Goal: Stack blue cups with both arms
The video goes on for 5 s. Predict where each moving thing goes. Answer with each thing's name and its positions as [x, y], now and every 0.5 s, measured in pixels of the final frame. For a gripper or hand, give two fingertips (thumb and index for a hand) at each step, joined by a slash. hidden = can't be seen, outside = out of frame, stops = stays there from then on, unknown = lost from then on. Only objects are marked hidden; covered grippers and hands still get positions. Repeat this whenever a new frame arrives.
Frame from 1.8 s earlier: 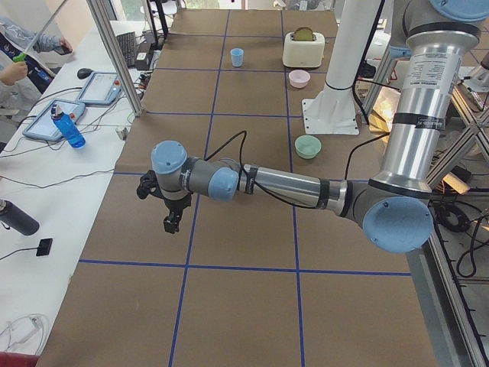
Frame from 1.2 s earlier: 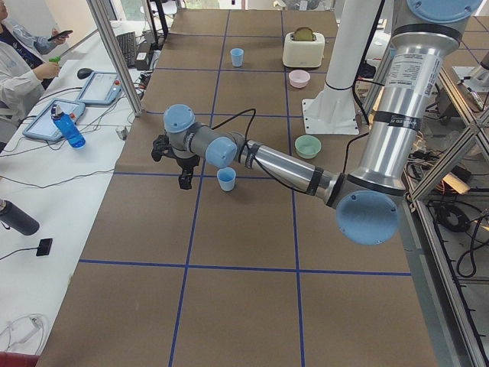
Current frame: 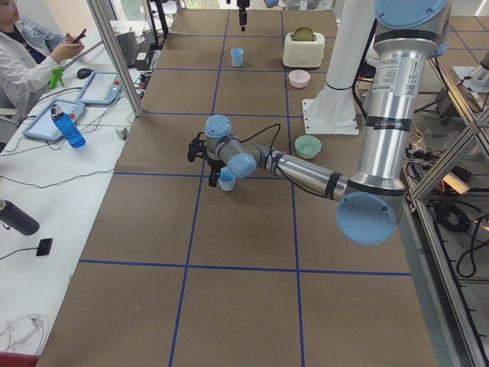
light blue cup: [226, 179] [226, 179] [226, 179] [227, 179] [228, 178] [228, 176] [228, 174] [228, 166] [227, 159] [227, 153] [226, 145]
robot's left gripper: [215, 186]/[221, 168] [222, 191]/[227, 175] [226, 194]/[230, 179] [227, 192]/[231, 179] [227, 185]/[228, 181] [230, 181]/[230, 180] [230, 178]/[231, 178] [228, 166]/[228, 165] [226, 159]/[226, 158] [225, 155]/[225, 154] [224, 153]/[225, 152]
robot's right gripper: [243, 32]/[241, 26] [244, 36]/[242, 30] [240, 39]/[237, 33] [237, 42]/[234, 37] [236, 43]/[234, 38] [235, 44]/[232, 39] [234, 45]/[231, 40] [233, 47]/[231, 43] [233, 50]/[230, 45] stops

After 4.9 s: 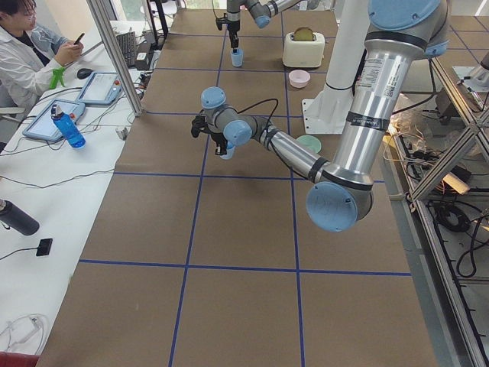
light blue cup: [226, 148] [225, 136] [224, 124] [226, 116] [229, 110] [232, 106] [233, 107] [234, 108] [234, 108] [234, 108] hidden
light blue cup: [237, 57] [234, 57] [232, 56] [228, 55] [223, 54] [219, 53] [217, 55] [216, 58] [215, 60] hidden hidden
human hand on the left: [76, 44]/[83, 46] [76, 44]/[82, 46] [76, 44]/[82, 45] [76, 44]/[82, 45] [76, 44]/[83, 45] [76, 44]/[83, 45] [76, 44]/[83, 45] [77, 44]/[83, 46] [77, 45]/[83, 46] [77, 44]/[83, 46] [70, 54]/[75, 57]
robot's left gripper: [224, 153]/[225, 153] [224, 148]/[224, 147] [222, 134]/[222, 133] [227, 117]/[227, 116] [234, 106]/[234, 106] [232, 109]/[232, 109] [234, 111]/[234, 111] [235, 111]/[235, 111] [234, 113]/[234, 107] [227, 112]/[227, 98] [216, 118]/[218, 103]
robot's right gripper: [235, 52]/[233, 47] [235, 51]/[235, 51] [234, 51]/[234, 51] [226, 47]/[226, 47] [222, 46]/[222, 45] [219, 47]/[219, 47] [217, 49]/[217, 48] [216, 52]/[216, 51] [216, 56]/[216, 56] [217, 63]/[217, 63] [217, 74]/[217, 74]

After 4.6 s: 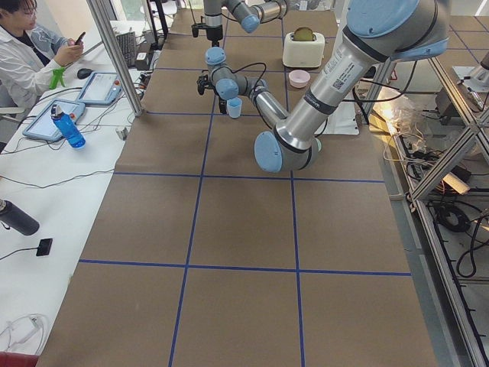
black smartphone: [79, 40] [79, 37] [79, 34] [80, 32] [80, 32] [81, 33] [81, 32] [83, 28] stops
human hand on the left: [77, 44]/[83, 46] [68, 56]/[74, 59] [59, 67]/[64, 71] [53, 75]/[58, 80] [55, 75]/[60, 80] stops
human hand on the right: [73, 41]/[81, 42] [73, 38]/[82, 39] [73, 34]/[83, 36] [73, 32]/[84, 34] [73, 32]/[84, 34] [73, 33]/[85, 34] [74, 32]/[85, 33] [75, 28]/[87, 30] stops
robot's left gripper: [225, 112]/[226, 98] [214, 120]/[216, 104] [207, 128]/[210, 112] stops
robot's right gripper: [217, 65]/[217, 64] [218, 76]/[218, 76] [223, 83]/[223, 82] [229, 84]/[228, 84] [236, 86]/[235, 86] [236, 87]/[236, 86] [229, 82]/[229, 82] [228, 84]/[228, 84] [229, 86]/[229, 86] stops

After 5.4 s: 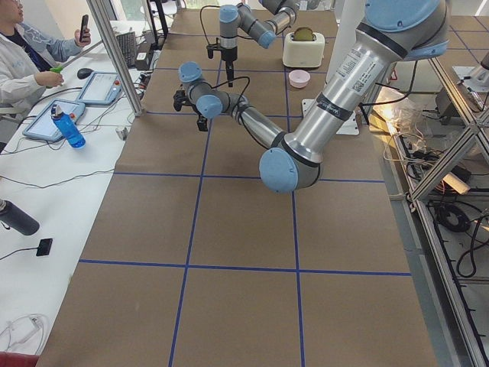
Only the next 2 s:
black smartphone: [84, 28] [84, 28] [75, 24] [71, 25] [69, 27]
reacher stick with green handle: [83, 54] [83, 54] [85, 49] [49, 39] [6, 27]
human hand on the left: [58, 73]/[63, 78] [58, 73]/[63, 78] [57, 71]/[63, 75] [47, 64]/[52, 70] [34, 57]/[40, 64]
human hand on the right: [77, 30]/[89, 30] [76, 35]/[89, 31] [70, 27]/[81, 26] [68, 28]/[78, 27] [67, 31]/[76, 28]
robot's left gripper: [206, 130]/[209, 114] [195, 134]/[199, 116] [169, 149]/[178, 130] [165, 180]/[177, 161] [170, 213]/[182, 190]
robot's right gripper: [230, 87]/[229, 81] [217, 70]/[217, 61] [208, 37]/[208, 29] [217, 10]/[216, 1] [235, 1]/outside

